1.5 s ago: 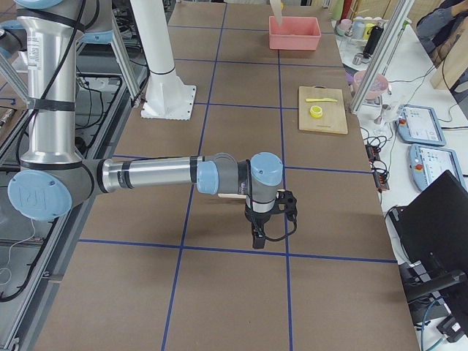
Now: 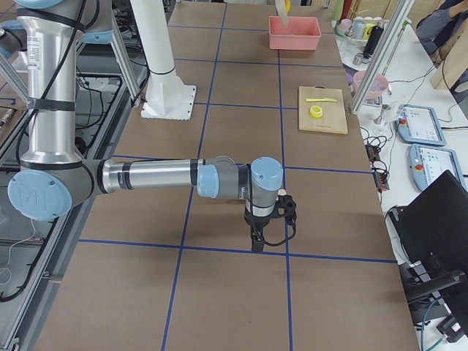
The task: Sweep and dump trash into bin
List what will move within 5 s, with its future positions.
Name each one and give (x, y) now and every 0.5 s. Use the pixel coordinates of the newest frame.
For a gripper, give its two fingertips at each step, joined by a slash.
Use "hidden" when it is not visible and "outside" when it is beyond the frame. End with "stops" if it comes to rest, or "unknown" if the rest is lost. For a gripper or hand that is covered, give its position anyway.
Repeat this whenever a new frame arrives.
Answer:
beige dustpan: (281, 7) (282, 12) (282, 17) (283, 19) (286, 11) (288, 3) (296, 3) (306, 5) (310, 15) (303, 30) (290, 42)
yellow toy corn: (287, 5) (290, 15) (293, 26) (295, 34) (294, 34) (293, 35) (292, 35) (292, 35) (292, 35) (292, 35) hidden
robot's left gripper: outside outside outside (269, 8)/(269, 10) outside/(270, 1) outside outside outside (287, 5)/(284, 5) (281, 17)/(278, 18) (265, 31)/(262, 32)

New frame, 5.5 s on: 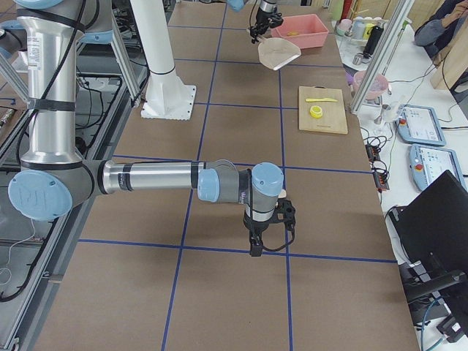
beige dustpan: (278, 52) (264, 64) (254, 73) (250, 76) (246, 78) stops
robot's left gripper: (255, 45)/(251, 46) (251, 57)/(246, 58) (245, 67)/(240, 67) (245, 70)/(240, 70) (245, 72)/(240, 71) (253, 66)/(239, 64) (265, 50)/(251, 51) (276, 18)/(268, 23) outside outside outside/(260, 0)

